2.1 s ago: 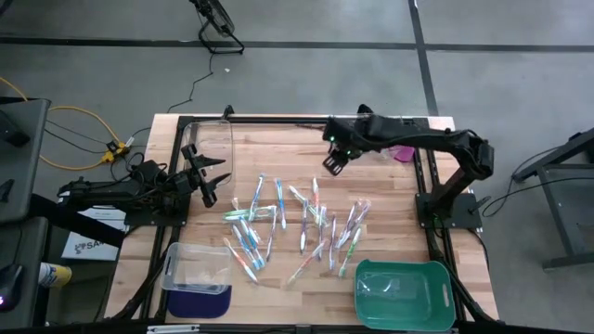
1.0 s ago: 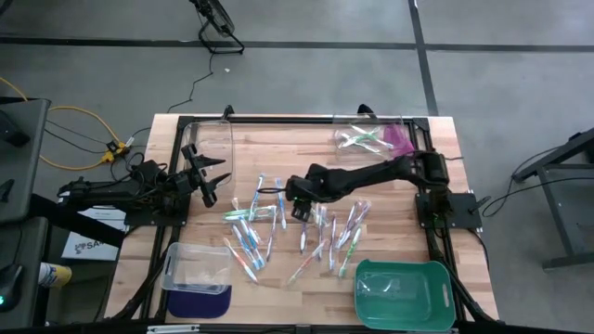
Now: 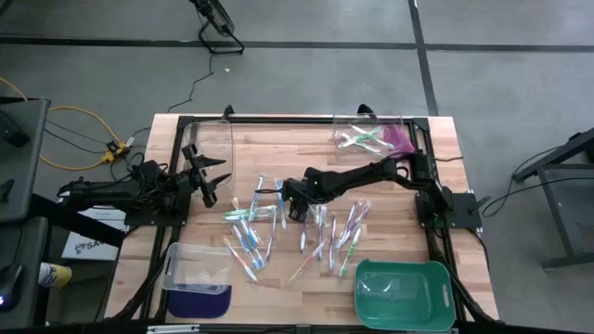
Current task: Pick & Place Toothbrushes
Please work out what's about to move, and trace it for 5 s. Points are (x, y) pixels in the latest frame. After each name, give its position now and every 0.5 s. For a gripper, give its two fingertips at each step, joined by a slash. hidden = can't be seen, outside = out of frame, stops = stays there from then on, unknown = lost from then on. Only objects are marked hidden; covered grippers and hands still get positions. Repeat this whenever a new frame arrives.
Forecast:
green toothbrush: (308, 206) (309, 205) (305, 200) (302, 194) (304, 186) (310, 177) (316, 169) (353, 133) (369, 130) stops
orange toothbrush: (316, 200) (316, 199) (316, 196) (317, 192) (320, 188) stops
robot's right gripper: (297, 200)/(300, 192) (298, 198)/(298, 197) (290, 194)/(290, 194) (281, 182)/(281, 181) (288, 179)/(288, 178) (293, 177)/(294, 176) (301, 162)/(301, 162) (338, 129)/(338, 128) (355, 120)/(355, 120) (366, 122)/(366, 120) (365, 122)/(367, 119)

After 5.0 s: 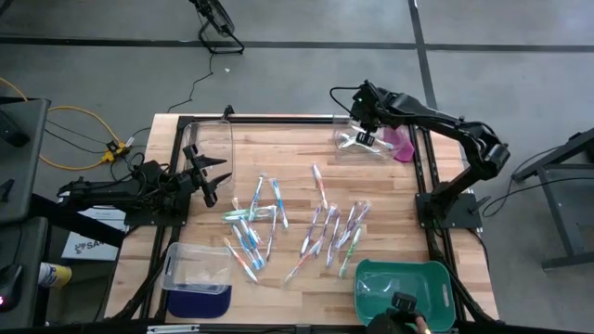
orange toothbrush: (320, 186) (320, 186) (320, 186) (320, 186) (320, 186) (320, 186) (320, 186) (320, 186) (316, 186) (297, 186) (284, 188)
robot's right gripper: (365, 122)/(367, 119) (361, 125)/(369, 118) (341, 150)/(349, 144) (330, 172)/(339, 165) (317, 187)/(326, 181) (315, 187)/(324, 182) (315, 190)/(322, 185) (318, 188)/(325, 184) (319, 188)/(323, 186) (311, 184)/(312, 184) (280, 194)/(280, 194)

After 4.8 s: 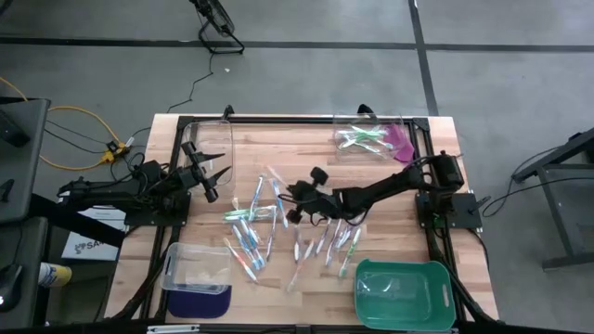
orange toothbrush: (286, 186) (282, 193) (279, 200) (277, 203) (277, 200) (276, 199) (275, 199) (272, 184) (247, 167) (223, 161) (211, 160)
robot's left gripper: (225, 155)/(230, 166) (226, 157)/(231, 168) (247, 173)/(248, 185) (262, 188)/(260, 201) (263, 190)/(261, 203) (262, 194)/(259, 204) (262, 197)/(261, 199) (264, 185)/(264, 186) (249, 164)/(250, 165) (230, 157)/(231, 158) (218, 147)/(219, 148)
robot's right gripper: (288, 187)/(288, 186) (280, 200)/(280, 200) (281, 193)/(281, 193) (281, 199)/(281, 198) (281, 200)/(281, 199) (280, 201)/(280, 200) (280, 202)/(281, 199) (280, 207)/(285, 193) (285, 201)/(293, 185) stops

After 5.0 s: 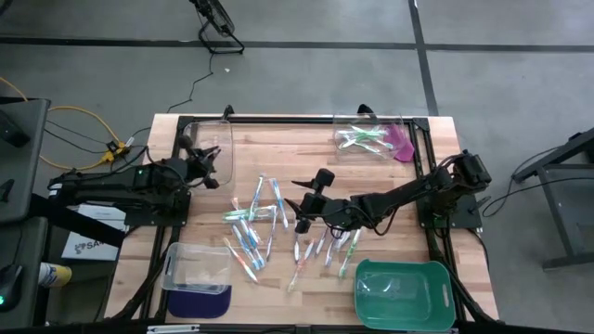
robot's left gripper: (218, 147)/(219, 148) (217, 145)/(221, 152) (204, 135)/(213, 145) (204, 136)/(214, 146) (207, 137)/(217, 148) stops
robot's right gripper: (286, 197)/(293, 182) (286, 197)/(293, 182) (286, 197)/(293, 182) (286, 197)/(293, 182) (294, 194)/(302, 179) (321, 211)/(324, 197) (337, 228)/(330, 215) (328, 234)/(320, 222) (328, 234)/(323, 226) (326, 231)/(325, 230) (326, 224)/(326, 224)

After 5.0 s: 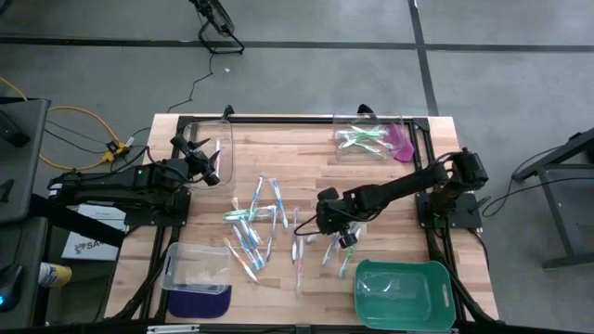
purple toothbrush: (329, 226) (340, 220) (361, 231) (381, 242) (402, 273) (401, 286) (393, 287) stops
robot's right gripper: (326, 224)/(326, 224) (338, 219)/(338, 219) (356, 227)/(356, 227) (373, 248)/(373, 248) (397, 272)/(397, 272) (400, 284)/(400, 284) (395, 289)/(395, 287) (393, 293)/(395, 282) (403, 278)/(405, 272) (379, 236)/(378, 230) (354, 233)/(350, 222)

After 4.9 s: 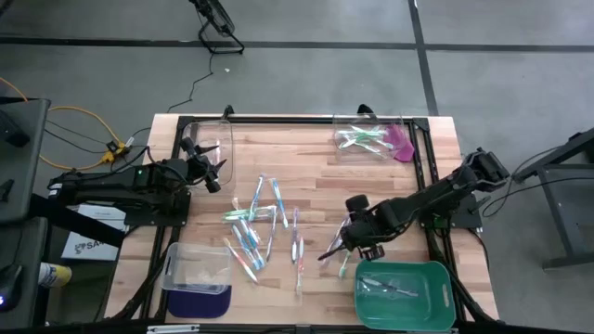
robot's right gripper: (357, 233)/(354, 223) (345, 239)/(340, 228) (343, 245)/(337, 235) (342, 243)/(337, 233) (349, 237)/(343, 227) (350, 231)/(343, 223) (349, 230)/(345, 225) (348, 230)/(345, 226) (347, 229)/(346, 227) (346, 228)/(345, 227) (349, 222)/(349, 221)

